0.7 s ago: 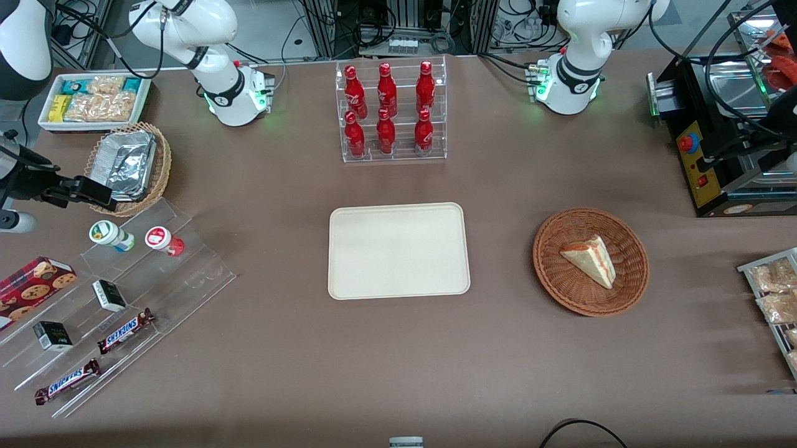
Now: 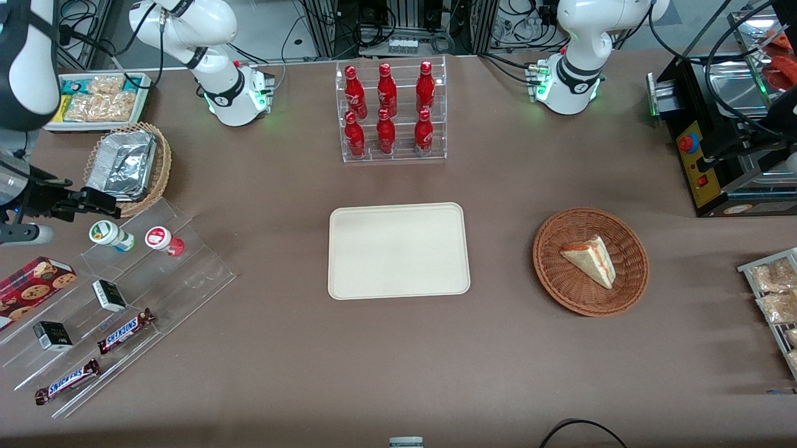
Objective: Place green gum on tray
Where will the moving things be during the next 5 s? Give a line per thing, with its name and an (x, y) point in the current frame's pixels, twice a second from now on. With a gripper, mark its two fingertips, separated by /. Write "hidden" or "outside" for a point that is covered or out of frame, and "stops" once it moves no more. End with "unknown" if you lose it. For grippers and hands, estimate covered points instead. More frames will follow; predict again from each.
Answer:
green and white gum bottle: (111, 235) (111, 235) (111, 235) (111, 235) (111, 235) (111, 235) (112, 235) (131, 235) (165, 235) (285, 232) (359, 238)
gripper: (75, 218)/(118, 215) (69, 235)/(109, 220) (80, 231)/(117, 213) (85, 234)/(122, 216) (88, 240)/(125, 223) (88, 243)/(125, 225) (94, 242)/(117, 231) (79, 241)/(103, 228) (149, 236)/(175, 225) (270, 228)/(296, 222) (349, 237)/(372, 236)

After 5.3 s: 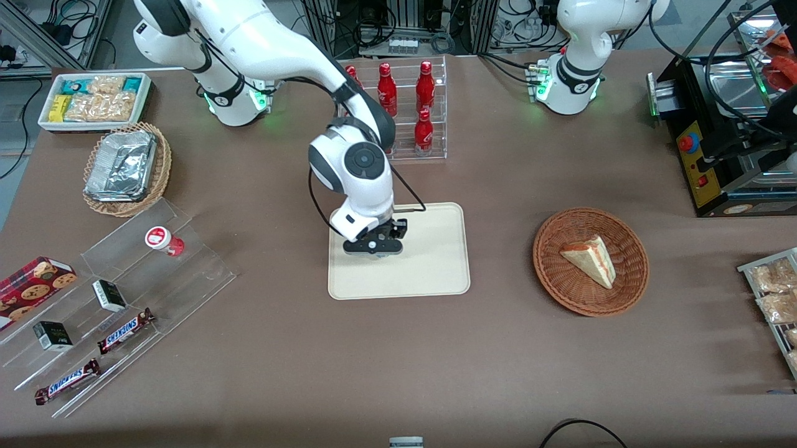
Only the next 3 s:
gripper: (369, 242)/(390, 242) (378, 238)/(399, 238) (384, 235)/(405, 236) (376, 239)/(409, 241) (314, 234)/(351, 240) (195, 208)/(236, 214) (104, 217)/(145, 221)

